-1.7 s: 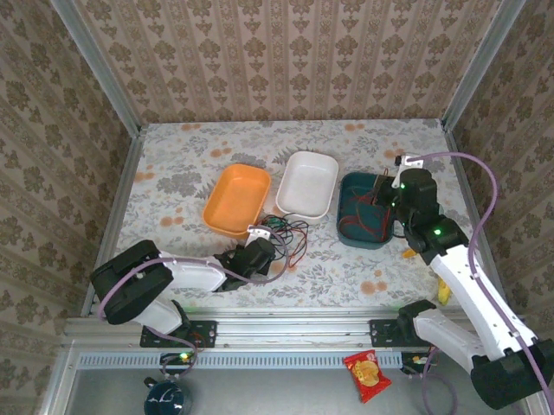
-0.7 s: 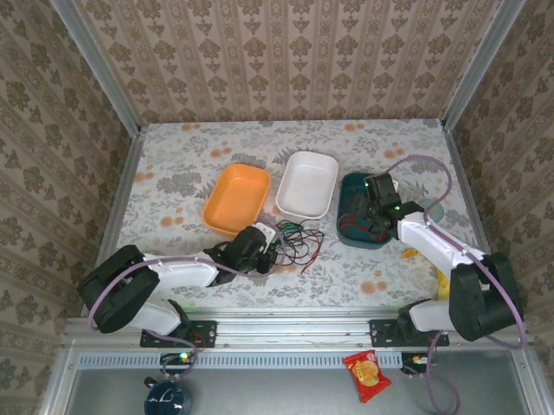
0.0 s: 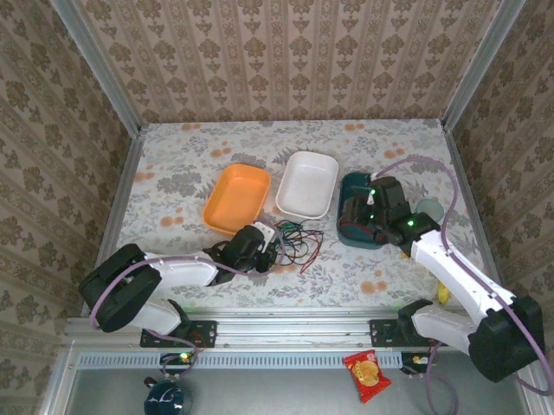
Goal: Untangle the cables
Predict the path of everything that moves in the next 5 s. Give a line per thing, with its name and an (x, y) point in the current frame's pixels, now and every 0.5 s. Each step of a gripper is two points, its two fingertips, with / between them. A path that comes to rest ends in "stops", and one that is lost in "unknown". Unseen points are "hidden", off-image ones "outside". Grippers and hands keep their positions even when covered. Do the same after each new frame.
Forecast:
red cable: (310, 247) (310, 247) (309, 247) (309, 246) (309, 245) (310, 243) (311, 239) (313, 235) (318, 228) (334, 195) (393, 160)
robot's right gripper: (350, 206)/(365, 207) (305, 261)/(317, 254) (307, 255)/(311, 254) (315, 226)/(317, 225) (302, 262)/(315, 256) (297, 257)/(308, 251) (310, 248)/(310, 248) (314, 251)/(320, 249) (317, 245)/(317, 245) (344, 185)/(344, 185) (409, 155)/(409, 155)

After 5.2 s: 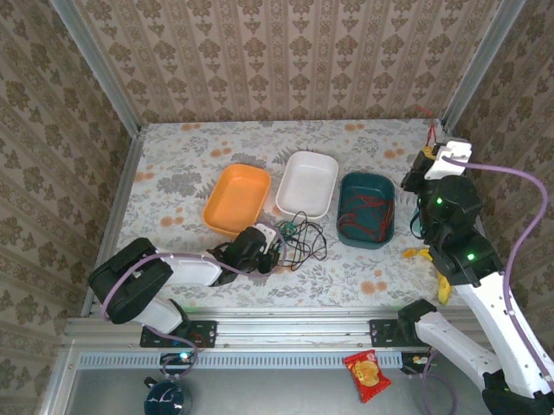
red cable: (426, 146) (402, 167) (370, 204) (367, 211) stops
black cable: (307, 238) (307, 238) (307, 238) (307, 238) (307, 238) (306, 237) (321, 214) (347, 177) (377, 156) (408, 134) (425, 114)
green cable: (290, 230) (290, 230) (290, 230) (290, 230) (290, 230) (291, 229) (294, 229) (299, 230) (322, 225) (345, 221) (359, 219)
robot's right gripper: (428, 149)/(429, 149) (406, 157)/(406, 157) (369, 205)/(369, 205) (369, 206)/(386, 209) (326, 219)/(340, 218) (309, 244)/(315, 242) (332, 193)/(332, 193) (373, 136)/(373, 136) (454, 92)/(454, 92) (484, 78)/(484, 78) (463, 45)/(463, 45)

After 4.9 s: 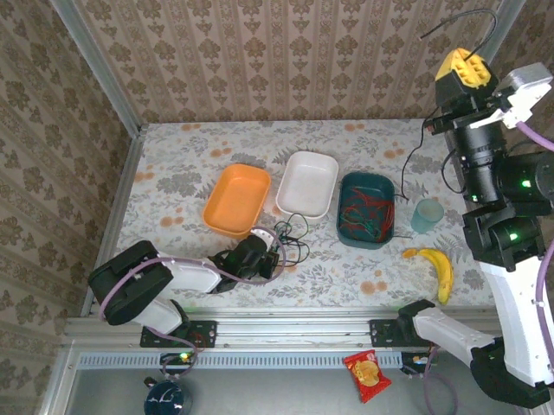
black cable: (427, 115) (417, 112) (348, 91) (379, 106) (368, 144) (353, 114) (326, 124) (321, 121) (335, 83) (330, 91) (339, 95)
green cable: (361, 220) (349, 214) (347, 202) (318, 214) (341, 306) (344, 317) stops
robot's left gripper: (274, 254)/(275, 255) (274, 254)/(275, 255) (274, 254)/(275, 255) (274, 254)/(275, 255) (267, 252)/(277, 258) (270, 242)/(293, 263) (262, 240)/(286, 258) (255, 243)/(281, 259) stops
robot's right gripper: (456, 52)/(456, 52) (499, 11)/(499, 11) outside outside (377, 63)/(377, 63) (396, 25)/(396, 25) outside outside outside (334, 25)/(334, 25) (369, 0)/(369, 0)

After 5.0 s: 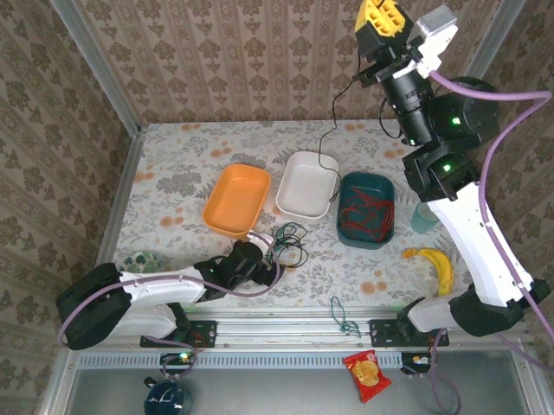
black cable: (339, 95) (325, 117) (329, 106) (325, 125) (317, 152) (309, 176) (304, 181) stops
green cable: (345, 319) (345, 319) (345, 319) (345, 319) (345, 319) (345, 319) (345, 319) (345, 319) (345, 319) (343, 318) (334, 287)
robot's left gripper: (254, 247)/(280, 262) (256, 246)/(281, 261) (256, 246)/(281, 261) (256, 246)/(281, 261) (256, 246)/(281, 262) (258, 245)/(283, 261) (258, 244)/(284, 260) (259, 242)/(285, 258) (246, 224)/(276, 236) (237, 221)/(267, 231) (249, 227)/(276, 241)
robot's right gripper: (369, 0)/(369, 0) (343, 12)/(343, 12) outside (319, 23)/(319, 23) (324, 100)/(324, 100) (316, 159)/(316, 159) (308, 181)/(311, 181) (317, 161)/(335, 164) (337, 271)/(354, 268) (355, 328)/(369, 326) (351, 315)/(351, 315)

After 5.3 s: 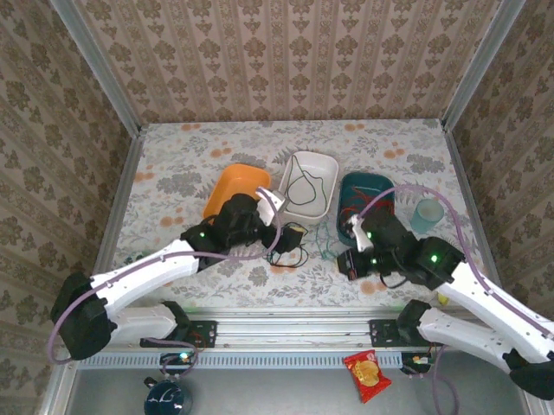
black cable: (289, 247) (289, 247) (289, 247) (289, 247) (289, 247) (289, 247) (289, 247) (289, 247) (290, 243) (293, 228) (297, 210)
green cable: (325, 244) (324, 230) (322, 216) (299, 211) (271, 207) (243, 203) (234, 206) stops
green cable: (280, 242) (280, 242) (280, 242) (280, 242) (280, 242) (280, 242) (280, 242) (280, 242) (280, 241) (287, 240) (295, 240)
robot's left gripper: (278, 211)/(300, 231) (302, 215)/(317, 227) (315, 215)/(319, 218) (281, 206)/(281, 206) (235, 191)/(235, 191) (220, 204)/(237, 195) (257, 210)/(281, 219) (267, 242)/(282, 253) (284, 237)/(285, 237) (277, 230)/(277, 230) (257, 233)/(277, 245)
robot's right gripper: (337, 264)/(337, 264) (328, 236)/(328, 236) (326, 232)/(326, 232) (350, 211)/(350, 211) (338, 198)/(351, 202) (314, 223)/(328, 221) (309, 232)/(324, 230) (316, 226)/(330, 227) (308, 242)/(321, 243) (314, 239)/(314, 239) (316, 222)/(316, 222)

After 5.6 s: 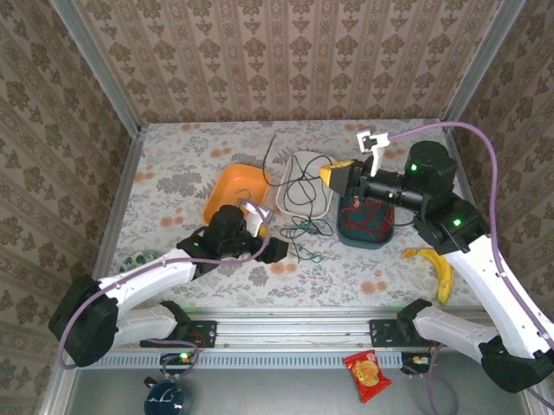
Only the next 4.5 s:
black cable: (301, 189) (307, 177) (312, 164) (315, 161) (316, 160) (326, 152) (339, 139) (352, 123) (335, 140) (312, 163)
green cable: (306, 239) (307, 240) (309, 241) (315, 243) (317, 242) (309, 244) (303, 246) stops
robot's left gripper: (271, 232)/(289, 244) (287, 224)/(303, 236) (296, 233)/(307, 241) (295, 229)/(308, 244) (312, 228)/(323, 241) (303, 235)/(303, 236) (273, 250)/(273, 250) (269, 254)/(269, 254) (268, 255)/(269, 255) (267, 250)/(268, 250)
robot's right gripper: (321, 171)/(321, 171) (320, 156)/(320, 156) (340, 127)/(340, 127) (340, 117)/(340, 117) (337, 116)/(337, 116) (352, 115)/(352, 115) (406, 73)/(406, 73) outside outside (296, 89)/(296, 89)

